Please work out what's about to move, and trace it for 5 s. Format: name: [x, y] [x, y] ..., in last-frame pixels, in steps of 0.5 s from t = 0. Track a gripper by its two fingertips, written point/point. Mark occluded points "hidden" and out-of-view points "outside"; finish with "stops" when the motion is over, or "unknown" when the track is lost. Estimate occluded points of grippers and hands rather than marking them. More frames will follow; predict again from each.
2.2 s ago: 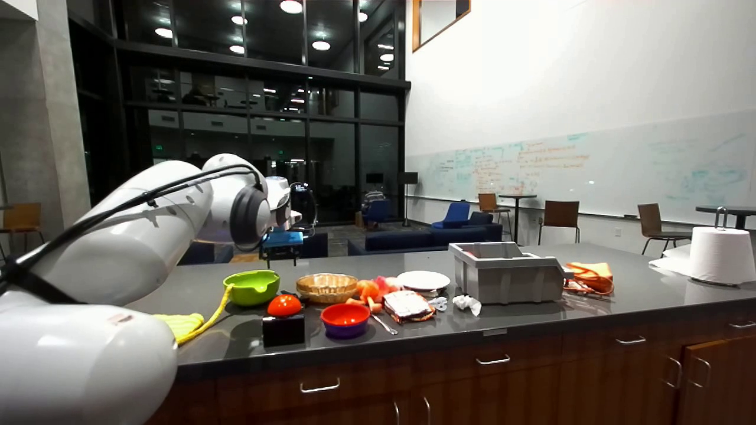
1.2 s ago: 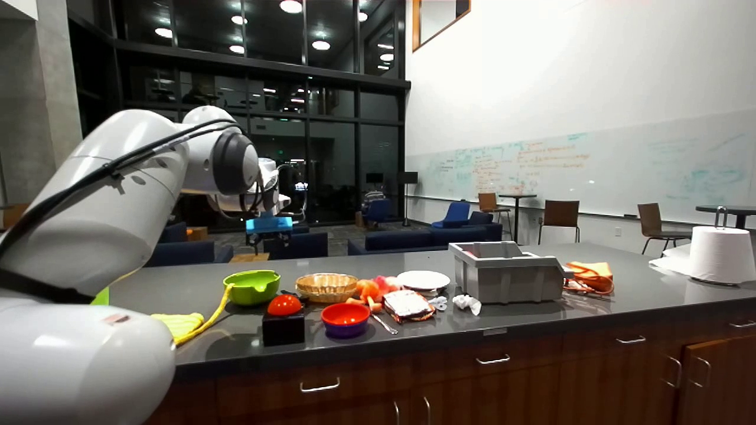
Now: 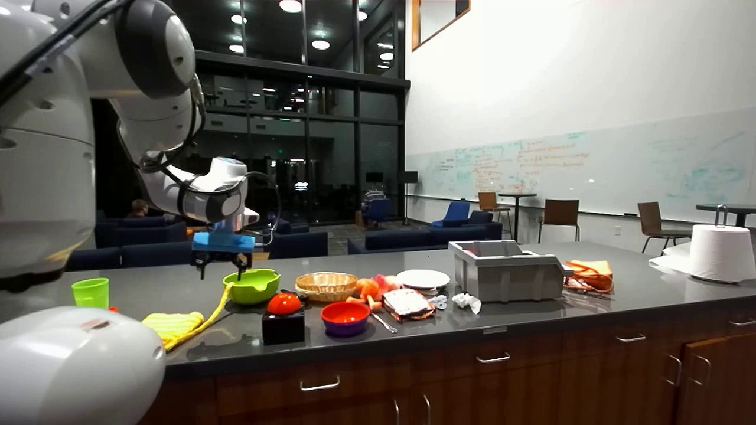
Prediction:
yellow knitted cloth: [175, 327] [175, 327] [175, 327] [175, 327] [175, 327] [175, 327] [175, 327] [175, 327] [175, 328] [178, 328] [203, 328]
gripper: [239, 279]/[206, 278] [227, 301]/[192, 298] [213, 313]/[177, 309] [200, 320]/[164, 316] [183, 325]/[146, 322] [168, 328]/[130, 327] [165, 337]/[126, 338] [167, 343]/[129, 345] [161, 344]/[145, 346] [159, 345]/[157, 346] [207, 331]/[205, 332]

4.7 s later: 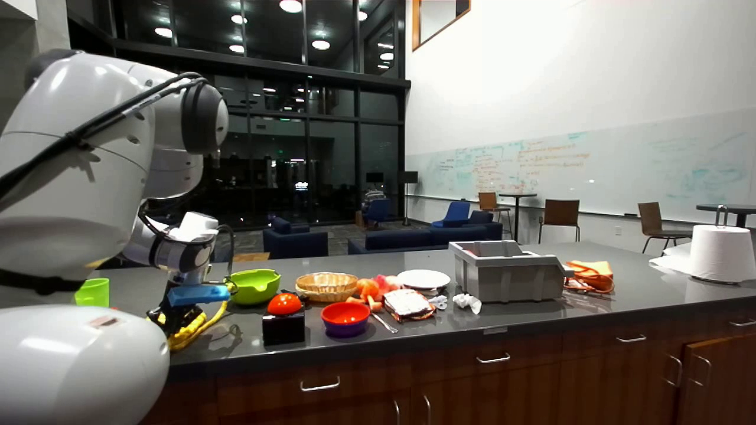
yellow knitted cloth: [180, 328] [215, 327] [214, 327] [205, 328] [195, 328] [182, 326] [193, 326] [218, 325] [242, 325] [220, 325] [197, 326]
gripper: [169, 342]/[167, 342] [227, 326]/[225, 326] [260, 316]/[258, 317] [237, 326]/[235, 327] [201, 332]/[199, 332] [169, 338]/[167, 339] [191, 333]/[189, 333] [242, 324]/[240, 324] [264, 322]/[262, 322] [242, 324]/[240, 325] [201, 330]/[200, 331]

